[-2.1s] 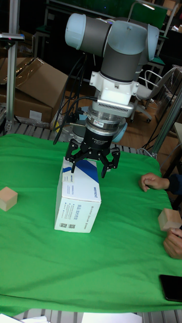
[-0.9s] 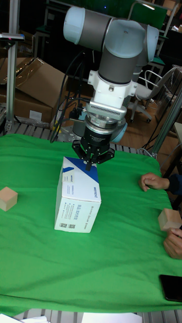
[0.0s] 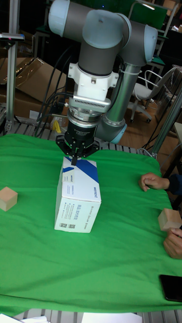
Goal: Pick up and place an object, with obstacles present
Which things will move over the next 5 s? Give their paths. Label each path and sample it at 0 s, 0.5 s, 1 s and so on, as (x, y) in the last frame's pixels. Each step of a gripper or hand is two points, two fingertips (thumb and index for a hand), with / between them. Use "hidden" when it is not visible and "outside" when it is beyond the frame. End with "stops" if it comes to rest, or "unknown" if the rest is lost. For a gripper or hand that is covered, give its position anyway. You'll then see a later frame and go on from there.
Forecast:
black two-finger gripper: (73, 165)/(75, 165) (70, 167)/(72, 168) (67, 170)/(69, 171) (59, 173)/(61, 174) (50, 176)/(52, 176) (37, 182)/(39, 182) (27, 186)/(29, 187) (24, 186)/(26, 186) (20, 186)/(23, 186) (18, 189)/(21, 189) (12, 190)/(20, 187)

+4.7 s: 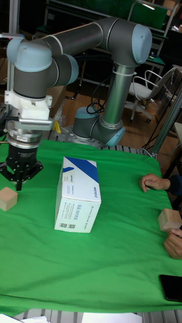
light wooden cube: (7, 199) (7, 199) (7, 199) (7, 199) (8, 197) (10, 196) (11, 194) (26, 182) (40, 169) (41, 163) (52, 156)
black two-finger gripper: (17, 190)/(20, 190) (8, 189)/(19, 185) (0, 188)/(19, 182) (0, 189)/(14, 181) (1, 193)/(16, 184) (2, 197)/(18, 187) (3, 201)/(20, 190) (17, 188)/(34, 179) (31, 174)/(49, 168) (31, 167)/(50, 164) (42, 160)/(61, 157)
human hand on the right: (172, 230)/(168, 232) (172, 230)/(168, 232) (172, 230)/(168, 232) (172, 230)/(168, 232) (172, 230)/(168, 232) (172, 230)/(168, 232) (172, 230)/(168, 232) (172, 230)/(168, 232) (172, 230)/(168, 232) (172, 230)/(168, 232) (171, 228)/(164, 232)

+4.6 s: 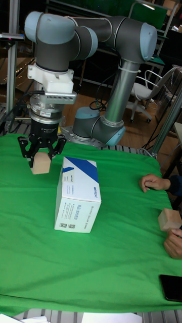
light wooden cube: (41, 163) (55, 154) (68, 146) (78, 143) (84, 147) (80, 148) (76, 149) (80, 151) (84, 153) (92, 154) (107, 154)
white and blue cardboard box: (78, 196) (78, 196) (78, 196) (78, 195) (78, 193) (87, 194) (99, 196) stops
black two-finger gripper: (31, 167)/(50, 164) (45, 158)/(64, 156) (58, 149)/(77, 148) (69, 146)/(88, 145) (75, 150)/(93, 150) (71, 151)/(90, 151) (66, 153)/(85, 152) (70, 154)/(89, 154) (74, 156)/(93, 157) (82, 157)/(101, 157) (97, 156)/(117, 156)
human hand on the left: (146, 183)/(145, 191) (145, 184)/(143, 191) (145, 185)/(140, 190) (132, 185)/(126, 185) (100, 184)/(93, 174) (114, 180)/(110, 177) (131, 175)/(132, 182) stops
human hand on the right: (172, 230)/(168, 232) (171, 228)/(163, 232) (170, 226)/(157, 231) (151, 222)/(134, 227) (104, 217)/(85, 219) (127, 224)/(112, 224) (155, 232)/(145, 230) (154, 231)/(146, 231) (153, 230)/(148, 231) stops

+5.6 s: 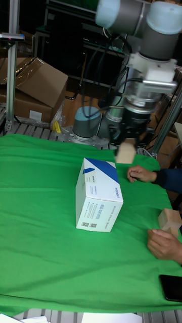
light wooden cube: (125, 153) (130, 160) (134, 167) (139, 171) (144, 176) (147, 186) (149, 195) (144, 200) (139, 205) (133, 209) (127, 213)
black two-finger gripper: (116, 156)/(135, 154) (120, 162)/(139, 161) (124, 169)/(143, 168) (130, 173)/(148, 173) (135, 178)/(153, 177) (138, 188)/(155, 187) (140, 196)/(157, 195) (135, 202)/(152, 200) (131, 206)/(149, 203) (129, 205)/(148, 203) (126, 205)/(146, 203)

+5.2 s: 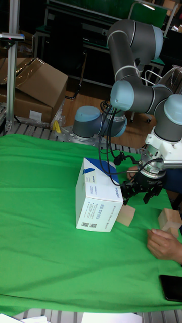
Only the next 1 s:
black two-finger gripper: (125, 205)/(146, 203) (125, 189)/(139, 189) (126, 171)/(132, 171)

